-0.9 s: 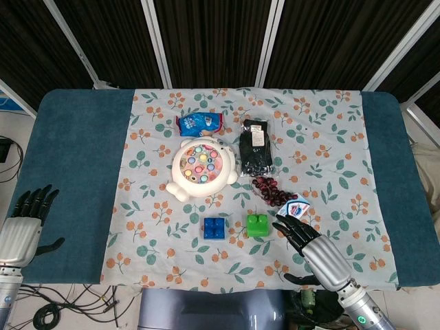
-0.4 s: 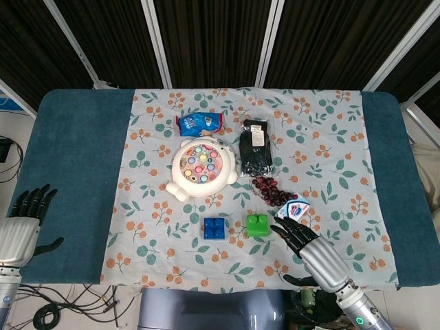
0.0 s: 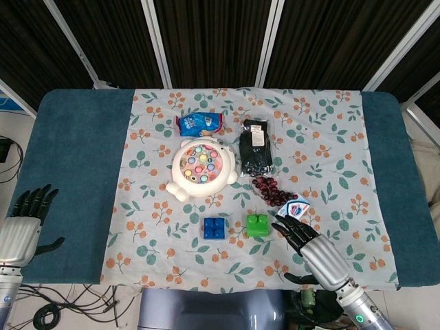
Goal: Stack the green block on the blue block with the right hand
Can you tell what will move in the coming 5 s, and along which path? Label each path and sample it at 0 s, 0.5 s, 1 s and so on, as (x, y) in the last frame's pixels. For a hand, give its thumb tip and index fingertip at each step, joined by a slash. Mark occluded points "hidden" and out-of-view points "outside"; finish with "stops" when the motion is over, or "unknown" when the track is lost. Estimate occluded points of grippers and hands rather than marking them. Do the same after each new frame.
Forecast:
green block: (257, 225) (257, 225) (257, 225) (257, 225) (257, 225) (256, 226) (247, 219) (230, 216) (217, 214) (215, 216) (212, 218)
right robot hand: (285, 274)/(272, 224) (284, 260)/(272, 211) (269, 245)/(255, 204) (262, 239)/(250, 208) (263, 240)/(251, 210) (258, 238)/(250, 214) (249, 231)/(241, 206) (234, 229)/(224, 203) (221, 227)/(211, 201) (219, 228)/(210, 203) (217, 230)/(207, 205)

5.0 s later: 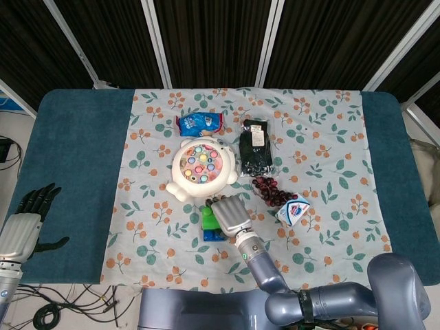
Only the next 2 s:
green block: (212, 218) (213, 219) (214, 211) (214, 201) (214, 201)
blue block: (214, 230) (215, 232) (216, 227) (217, 221) (217, 221)
right robot hand: (217, 230)/(207, 205) (219, 232)/(208, 207) (226, 234)/(212, 199) (256, 233)/(243, 187) (291, 230)/(284, 181)

